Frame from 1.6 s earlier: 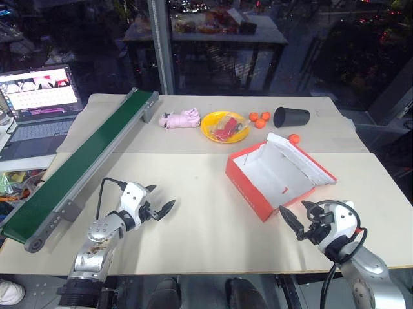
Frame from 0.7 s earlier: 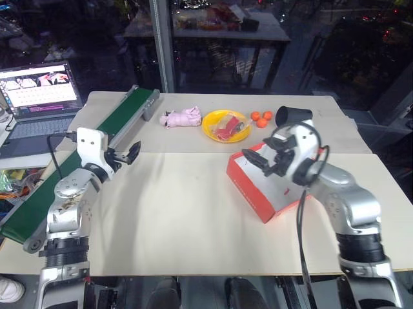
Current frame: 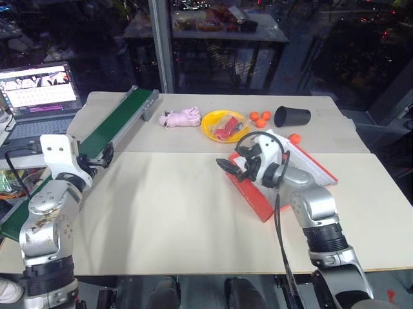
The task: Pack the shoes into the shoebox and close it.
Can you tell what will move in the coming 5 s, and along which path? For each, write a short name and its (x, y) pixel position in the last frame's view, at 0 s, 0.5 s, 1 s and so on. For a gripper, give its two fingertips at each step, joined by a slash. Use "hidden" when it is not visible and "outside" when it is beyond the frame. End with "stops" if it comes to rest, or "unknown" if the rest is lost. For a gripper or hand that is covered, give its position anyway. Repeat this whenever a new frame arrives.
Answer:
brown shoe with pink laces: hidden hidden (124, 103) (112, 115) (95, 134) (79, 150) (111, 140) (173, 112) (225, 105) (239, 108) (281, 122)
left gripper: (79, 140)/(111, 143) (78, 139)/(111, 142) (78, 139)/(110, 142) (63, 149)/(95, 152) (55, 145)/(84, 150) (58, 149)/(82, 155) (98, 136)/(117, 141) (163, 108)/(178, 112) (215, 103)/(227, 107) (207, 105)/(220, 111) (165, 117)/(187, 124)
right gripper: (216, 160)/(235, 149) (210, 160)/(229, 149) (204, 160)/(223, 149) (194, 167)/(211, 153) (196, 171)/(213, 157) (198, 172)/(215, 158) (203, 150)/(218, 141) (210, 115)/(221, 114) (227, 94)/(236, 96) (243, 97)/(250, 97) (281, 112)/(287, 106)

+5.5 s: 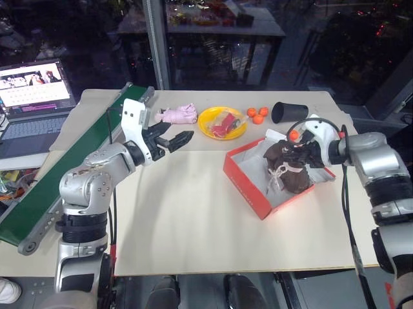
brown shoe with pink laces: (287, 167) (277, 165) (268, 163) (268, 164) (272, 163) (272, 163) (272, 163) (272, 163) (280, 165) (277, 165) (274, 164)
brown shoe with pink laces: hidden hidden hidden (62, 60) (124, 88) (115, 107) (98, 122) (78, 141) (80, 149) (182, 91) (220, 81)
red shoebox with hinged lid: (275, 173) (271, 169) (268, 168) (270, 169) (273, 169) (273, 169) (273, 169) (273, 169) (282, 171) (280, 171) (277, 169)
left gripper: (171, 123)/(194, 132) (167, 123)/(191, 131) (162, 121)/(187, 129) (132, 124)/(158, 132) (99, 150)/(125, 151) (77, 157)/(104, 158) (52, 156)/(79, 158) (50, 156)/(77, 160) (58, 158)/(78, 164) (162, 104)/(176, 109) (173, 104)/(189, 111)
right gripper: (282, 156)/(286, 149) (269, 154)/(274, 147) (254, 153)/(260, 145) (224, 135)/(236, 115) (202, 163)/(215, 146) (189, 171)/(204, 154) (186, 174)/(200, 156) (190, 173)/(204, 154) (197, 173)/(212, 153) (212, 96)/(222, 98) (242, 73)/(251, 76)

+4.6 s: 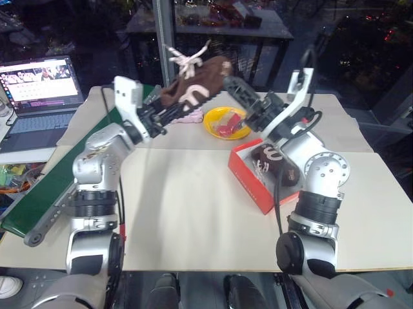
brown shoe with pink laces: (275, 164) (274, 164) (273, 163) (274, 163) (273, 165) (266, 166) (267, 167) (272, 169) (273, 169) (270, 168) (269, 166)
brown shoe with pink laces: (196, 84) (226, 80) (255, 76) (275, 122) (277, 176) (260, 179) (256, 180) (261, 182) (263, 182) (261, 181) (260, 179)
red shoebox with hinged lid: (277, 170) (277, 169) (276, 168) (277, 169) (275, 171) (268, 174) (269, 175) (275, 176) (276, 176) (274, 175) (273, 173)
left gripper: (171, 99)/(185, 106) (174, 105)/(191, 113) (176, 111)/(197, 120) (168, 121)/(189, 130) (168, 127)/(189, 137) (166, 131)/(188, 140) (172, 138)/(192, 152) (190, 150)/(202, 171) (206, 157)/(210, 181) (198, 157)/(203, 182) (197, 157)/(202, 181)
right gripper: (225, 79)/(234, 83) (247, 72)/(255, 74) (269, 64)/(277, 65) (280, 110)/(287, 105) (273, 164)/(278, 157) (245, 170)/(252, 163) (238, 158)/(250, 149) (276, 156)/(290, 149) (316, 197)/(326, 190) (307, 197)/(315, 189) (307, 187)/(314, 183)

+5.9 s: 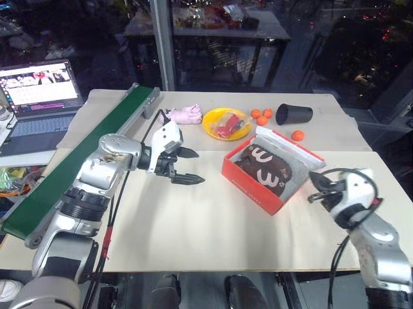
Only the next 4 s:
brown shoe with pink laces: (267, 163) (261, 159) (255, 154) (254, 153) (251, 152) (250, 152) hidden hidden hidden
brown shoe with pink laces: (261, 176) (252, 170) (242, 164) (241, 164) (238, 163) (237, 162) hidden hidden hidden
red shoebox with hinged lid: (270, 169) (265, 164) (261, 158) (261, 155) (262, 148) (252, 148) (249, 155) (246, 161) (247, 161)
left gripper: (199, 156)/(205, 180) (198, 157)/(205, 181) (200, 154)/(206, 179) (200, 155)/(206, 179) (198, 155)/(205, 179) (197, 155)/(204, 179) (195, 154)/(205, 177) (193, 155)/(205, 177) (189, 169)/(200, 191)
right gripper: (309, 172)/(316, 174) (279, 192)/(286, 190) (251, 189)/(259, 187) (286, 184)/(293, 182) (291, 164)/(298, 161) (278, 151)/(283, 148) (250, 155)/(256, 151) (237, 161)/(247, 154) (285, 188)/(308, 176)

